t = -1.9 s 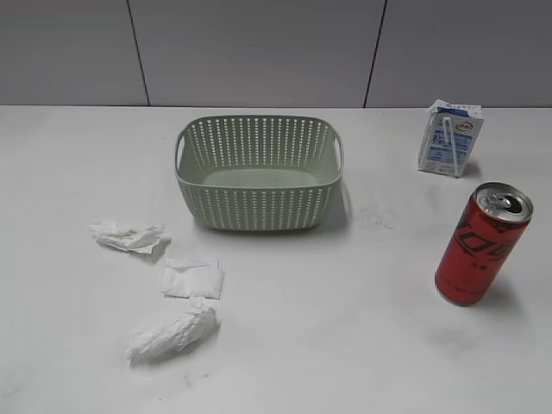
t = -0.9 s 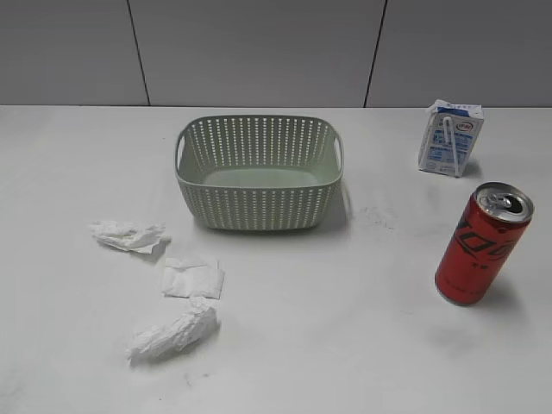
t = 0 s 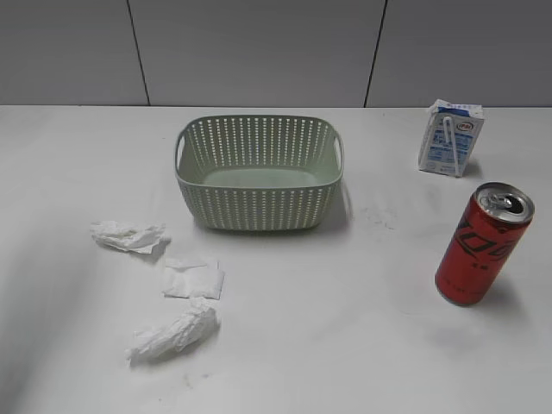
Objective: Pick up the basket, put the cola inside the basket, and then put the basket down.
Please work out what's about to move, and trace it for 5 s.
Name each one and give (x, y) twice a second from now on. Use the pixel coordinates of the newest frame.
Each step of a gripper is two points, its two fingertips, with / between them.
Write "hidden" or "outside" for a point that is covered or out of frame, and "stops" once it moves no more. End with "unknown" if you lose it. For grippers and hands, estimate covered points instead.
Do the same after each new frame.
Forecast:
green perforated plastic basket: (259, 173) (259, 173) (259, 173) (260, 173) (250, 162) (240, 160) (232, 192) (242, 193) (260, 197) stops
robot's left gripper: outside (120, 98)/(164, 100) (164, 155)/(203, 159) (176, 182)/(196, 184) (180, 167)/(180, 167) (160, 174)/(160, 174) (144, 204)/(144, 204) (157, 209)/(157, 209) (174, 210)/(174, 210) stops
robot's right gripper: outside outside outside outside outside outside outside (550, 155)/outside (480, 183)/(548, 182) (460, 210)/(525, 211) (461, 229)/(516, 231)

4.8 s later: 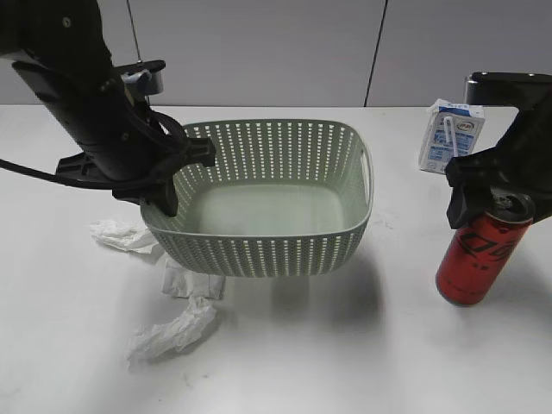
green perforated plastic basket: (260, 198) (260, 199) (257, 201) (253, 203) (251, 206) (250, 207) (251, 209) (252, 211) (258, 209) (270, 205) (282, 202)
red cola can: (483, 244) (486, 244) (482, 143) (393, 61) (307, 161) (300, 186) (298, 187) (295, 188) (298, 187) (307, 184) (316, 181)
robot's left gripper: (174, 210)/(174, 210) (174, 211)/(174, 211) (172, 213)/(172, 213) (168, 212)/(168, 212) (166, 214)/(166, 214) (165, 214)/(165, 214) (161, 220)/(161, 220) (165, 223)/(165, 223) (175, 207)/(175, 207) (204, 204)/(204, 204) (199, 215)/(223, 212)
robot's right gripper: (455, 224)/(518, 226) (466, 232)/(516, 234) (491, 113)/(545, 114) (368, 4)/(426, 2) (279, 157)/(324, 143) (264, 178)/(316, 158) (246, 50)/(309, 41) (449, 12)/(506, 16) outside outside outside

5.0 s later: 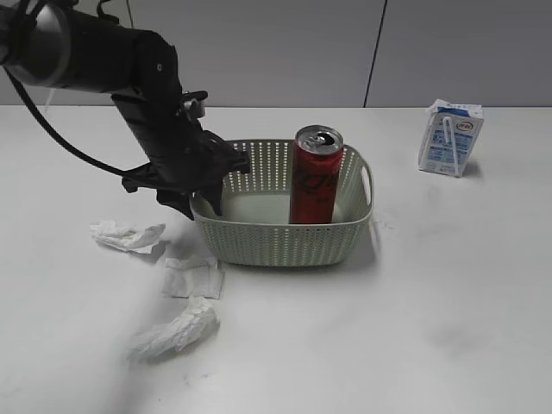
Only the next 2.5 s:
robot's left gripper: (201, 215)/(221, 212) (158, 165)/(202, 159) outside outside outside outside

